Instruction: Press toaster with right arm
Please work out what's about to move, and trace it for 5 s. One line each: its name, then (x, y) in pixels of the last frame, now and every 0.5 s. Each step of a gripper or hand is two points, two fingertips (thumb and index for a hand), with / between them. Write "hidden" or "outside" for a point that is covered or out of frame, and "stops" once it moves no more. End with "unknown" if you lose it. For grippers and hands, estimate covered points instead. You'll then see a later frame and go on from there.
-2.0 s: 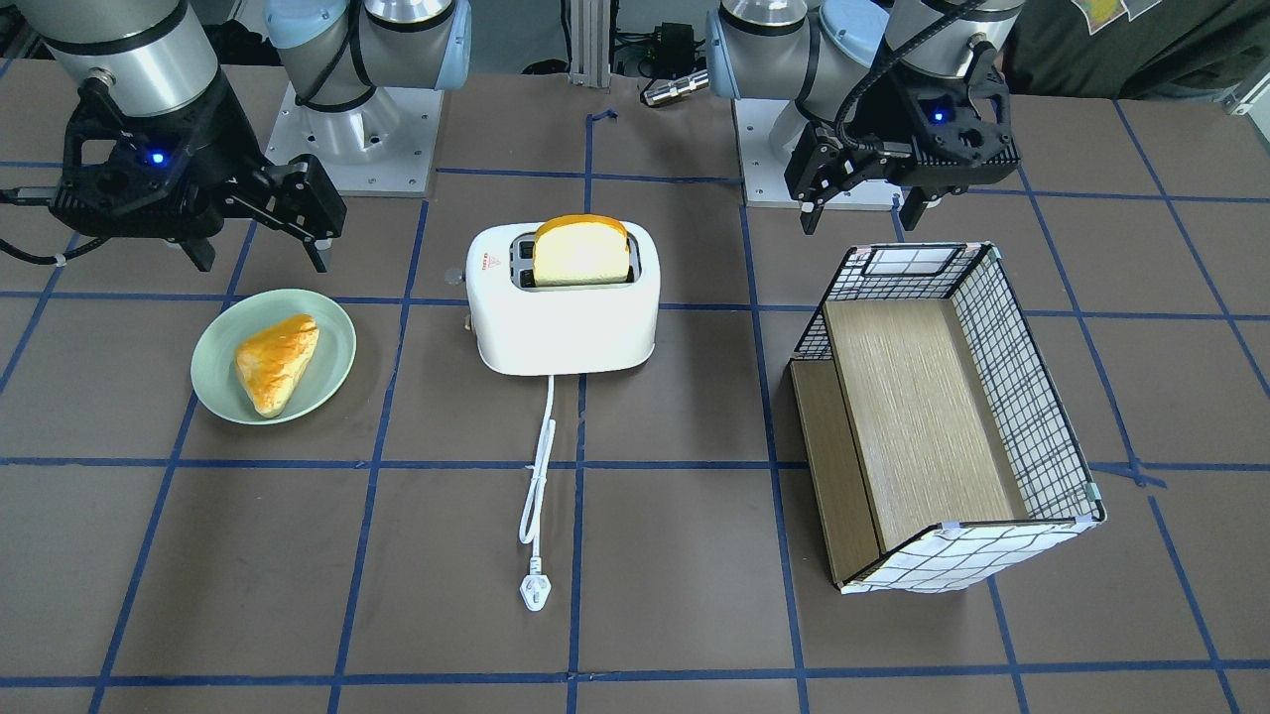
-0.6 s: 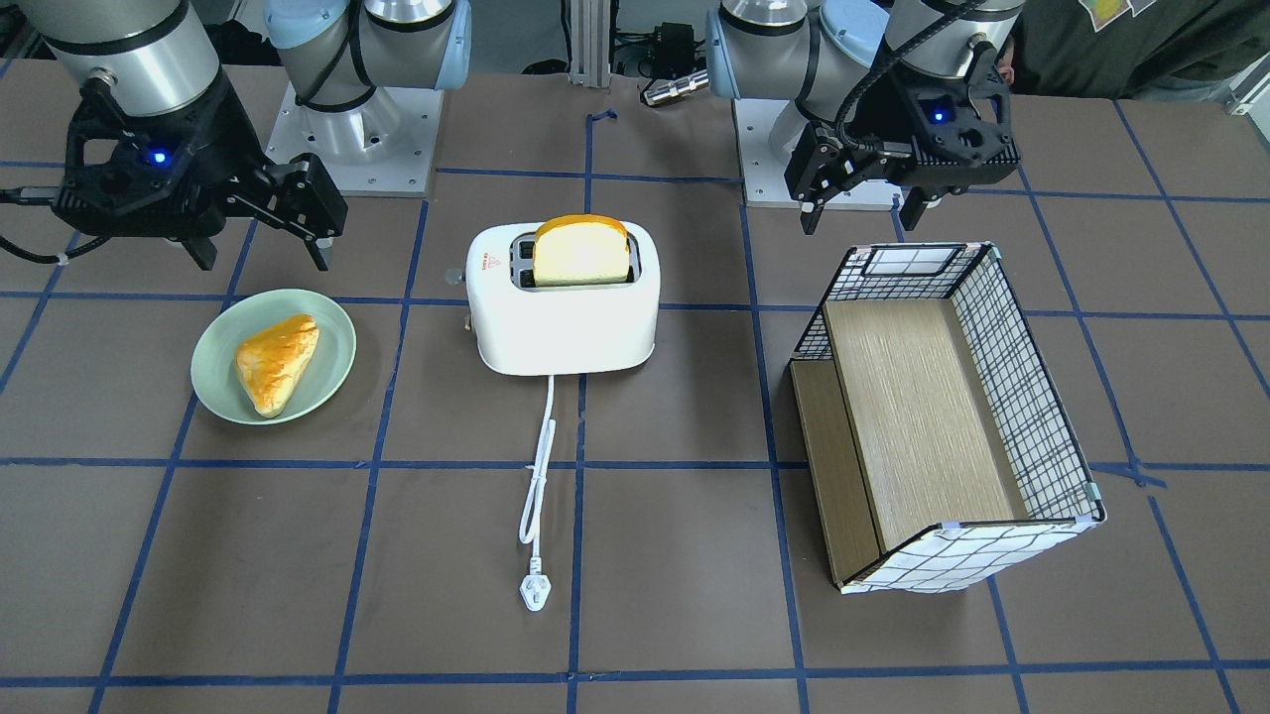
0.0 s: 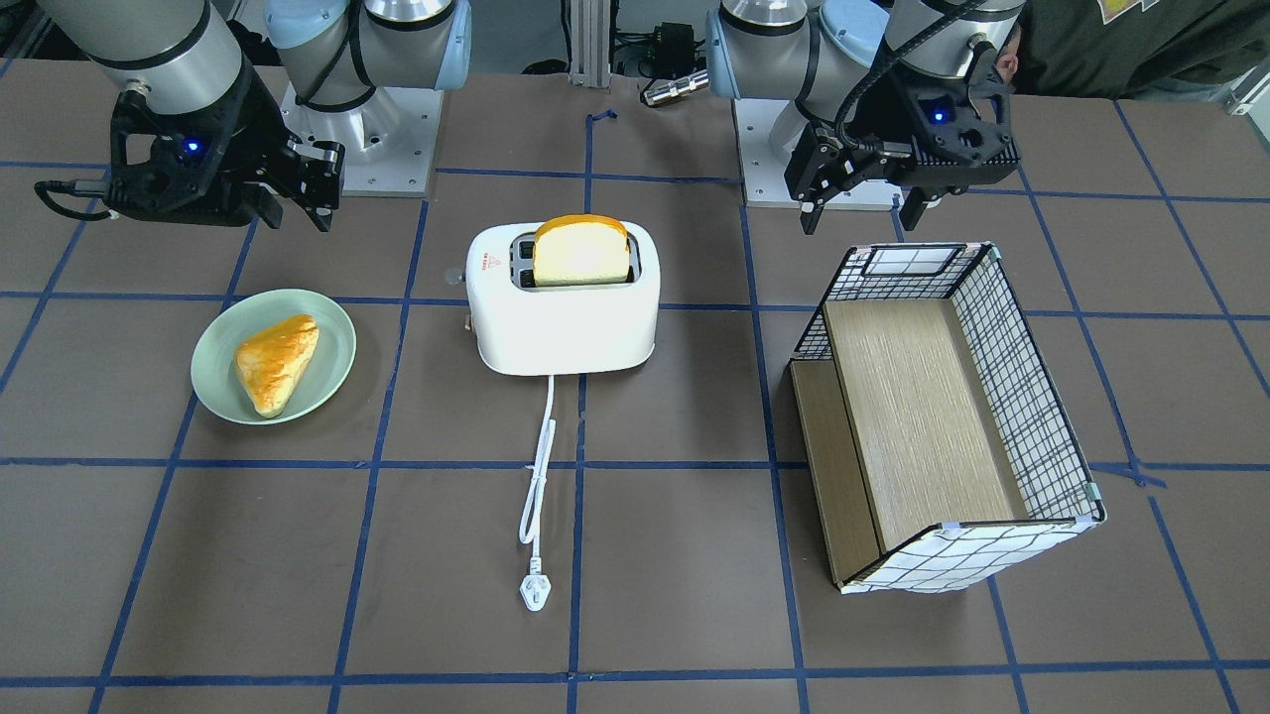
hand on the left: (1014, 65)/(1004, 77) (1072, 57)/(1053, 70) (1134, 39)/(1106, 54) outside outside outside outside outside outside outside outside
robot's right gripper: (334, 222)/(268, 219) (334, 202)/(334, 202) (383, 210)/(383, 210) (419, 237)/(418, 237) (442, 263)/(441, 263) (451, 266)/(451, 266) (454, 273)/(454, 273) (455, 278)/(455, 278) (458, 287)/(458, 287) (460, 295)/(459, 295) (461, 301)/(461, 301)

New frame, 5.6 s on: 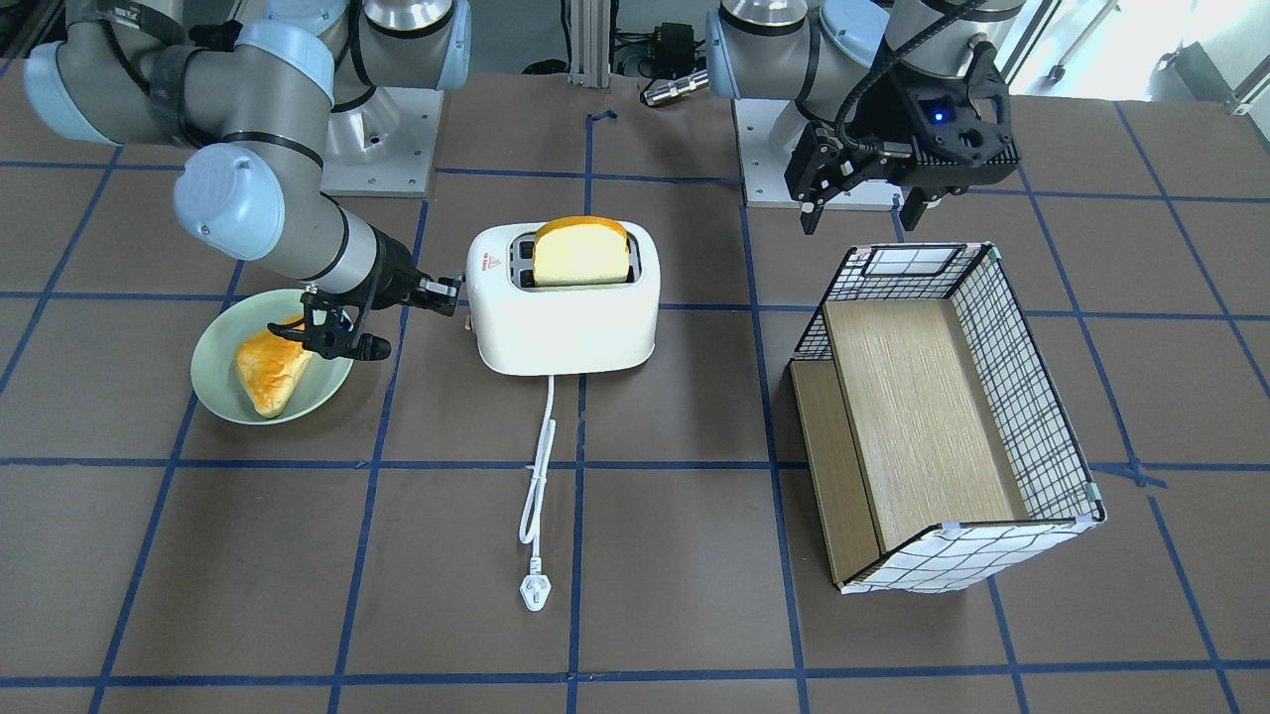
robot's right gripper: (451, 306)/(451, 306) (432, 302)/(432, 302) (375, 287)/(374, 287) (298, 274)/(296, 273) (288, 280)/(230, 279) (296, 280)/(182, 280) (272, 287)/(148, 294) (280, 296)/(158, 298) (309, 291)/(199, 288) (311, 305)/(202, 301) (289, 295)/(177, 287)

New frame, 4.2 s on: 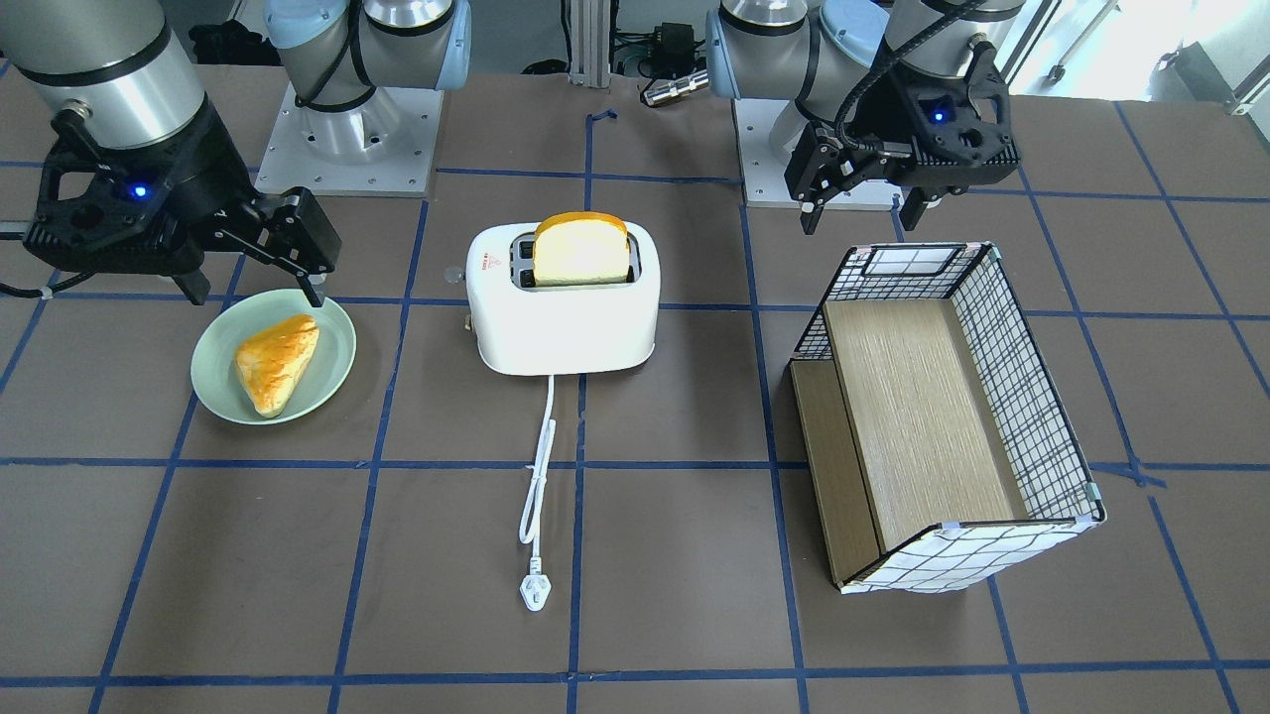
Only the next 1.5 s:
robot's right gripper: (316, 299)/(206, 296) (302, 301)/(193, 296) (282, 287)/(169, 278) (305, 272)/(197, 266)

